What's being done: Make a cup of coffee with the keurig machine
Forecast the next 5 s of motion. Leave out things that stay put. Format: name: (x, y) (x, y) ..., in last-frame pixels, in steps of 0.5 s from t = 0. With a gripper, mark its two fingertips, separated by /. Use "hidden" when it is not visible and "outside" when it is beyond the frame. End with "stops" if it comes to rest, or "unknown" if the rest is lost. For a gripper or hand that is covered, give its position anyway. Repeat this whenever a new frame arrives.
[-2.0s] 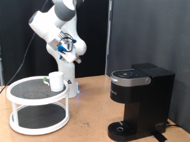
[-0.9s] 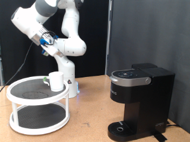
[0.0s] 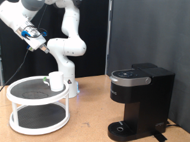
white mug: (56, 81) (56, 81) (56, 81) (56, 81) (56, 81) (56, 81) (56, 81) (56, 81) (55, 81) (56, 80) (56, 75)
gripper: (48, 52)/(48, 52) (48, 56)/(48, 56) (47, 67)/(47, 67) (47, 68)/(47, 68) (46, 67)/(46, 67) (44, 67)/(43, 68) (47, 72)/(44, 75) (49, 76)/(46, 80) (49, 78)/(47, 79) (48, 78)/(48, 78) (48, 73)/(48, 73)

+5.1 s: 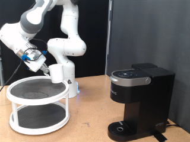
white mug: (56, 73) (62, 74) (72, 78) (81, 82) (83, 87) (88, 97) (96, 105) (107, 109) (114, 112) (117, 116) (118, 120)
gripper: (48, 72)/(48, 72) (54, 72)/(54, 72) (64, 76)/(64, 76) (73, 79)/(73, 79) (75, 84)/(75, 84) (79, 93)/(79, 93) (88, 102)/(88, 102) (99, 105)/(99, 105) (107, 107)/(107, 107) (109, 112)/(109, 112) (110, 116)/(110, 116)

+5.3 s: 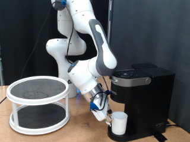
gripper: (110, 115)/(110, 117) (104, 110)/(104, 118) (98, 105)/(98, 114) (102, 94)/(103, 102) (102, 81)/(104, 88) (103, 72)/(106, 78) (103, 67)/(107, 72) (103, 54)/(107, 57) (101, 43)/(105, 44) (106, 38)/(110, 37) (104, 36)/(112, 35)

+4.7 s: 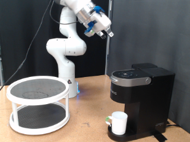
gripper: (105, 38)/(111, 36) (104, 37)/(114, 36) (107, 38)/(118, 37) (115, 40)/(127, 40) (118, 48)/(130, 49) (121, 56)/(128, 57) (124, 64)/(124, 64) (124, 69)/(124, 69) (124, 73)/(124, 73) stops

